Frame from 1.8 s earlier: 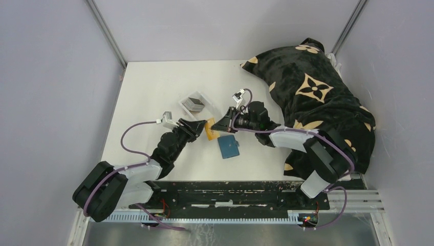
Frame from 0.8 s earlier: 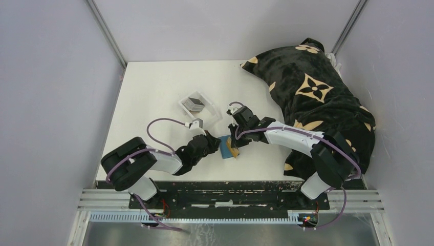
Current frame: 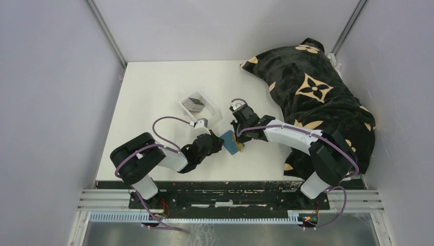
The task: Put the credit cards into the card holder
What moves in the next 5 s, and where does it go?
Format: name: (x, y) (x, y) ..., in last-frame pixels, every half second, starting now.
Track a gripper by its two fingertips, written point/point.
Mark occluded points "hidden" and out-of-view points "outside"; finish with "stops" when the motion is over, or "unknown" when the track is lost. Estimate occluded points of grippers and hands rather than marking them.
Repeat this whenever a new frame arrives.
blue card holder: (231, 143) (232, 142) (232, 141) (233, 141) (229, 141) (223, 143) stops
robot's left gripper: (223, 140)/(223, 140) (223, 138)/(223, 138) (223, 137)/(223, 137) (223, 137)/(223, 137) (220, 137)/(221, 137) (212, 140)/(216, 139) (212, 138)/(217, 137) (207, 144)/(208, 143) (209, 144)/(209, 144) (212, 142)/(212, 142) (213, 141)/(213, 141)

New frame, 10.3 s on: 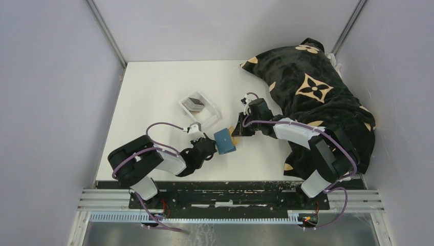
yellow credit card: (233, 136) (233, 136) (233, 135) (232, 137) (229, 138) (222, 139) (220, 140) (221, 143) (221, 143) (222, 142) (224, 140)
robot's right gripper: (232, 135)/(232, 135) (233, 134)/(233, 134) (233, 134)/(233, 134) (232, 135)/(232, 135) (228, 139)/(228, 139) (220, 137)/(220, 137) (218, 138)/(218, 138) (220, 141)/(220, 141) stops

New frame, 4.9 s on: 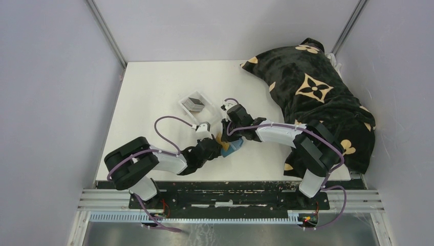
yellow credit card: (223, 141) (231, 135) (239, 129) (244, 127) (249, 128) stops
blue card holder: (228, 145) (231, 142) (235, 141) stops
robot's right gripper: (221, 140)/(221, 140) (230, 132)/(230, 132) (237, 127)/(237, 127) (244, 125)/(244, 125) (249, 124)/(249, 124) (247, 125)/(247, 125) stops

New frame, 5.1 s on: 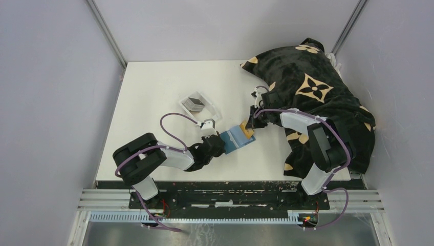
yellow credit card: (247, 129) (241, 132) (237, 136) (236, 138) (238, 138) (238, 136) (236, 135) stops
robot's left gripper: (224, 142)/(224, 142) (224, 142)/(224, 142) (224, 142)/(224, 142) (223, 143)/(223, 143) (221, 144)/(221, 144) (220, 144)/(220, 144) (220, 144)/(220, 144) (217, 146)/(217, 146) (209, 151)/(210, 151) (211, 148)/(212, 148) (219, 141)/(219, 141)
robot's right gripper: (246, 128)/(246, 128) (241, 131)/(241, 131) (234, 135)/(234, 135) (233, 137)/(233, 137) (237, 135)/(237, 135) (238, 134)/(238, 134) (235, 134)/(235, 134) stops

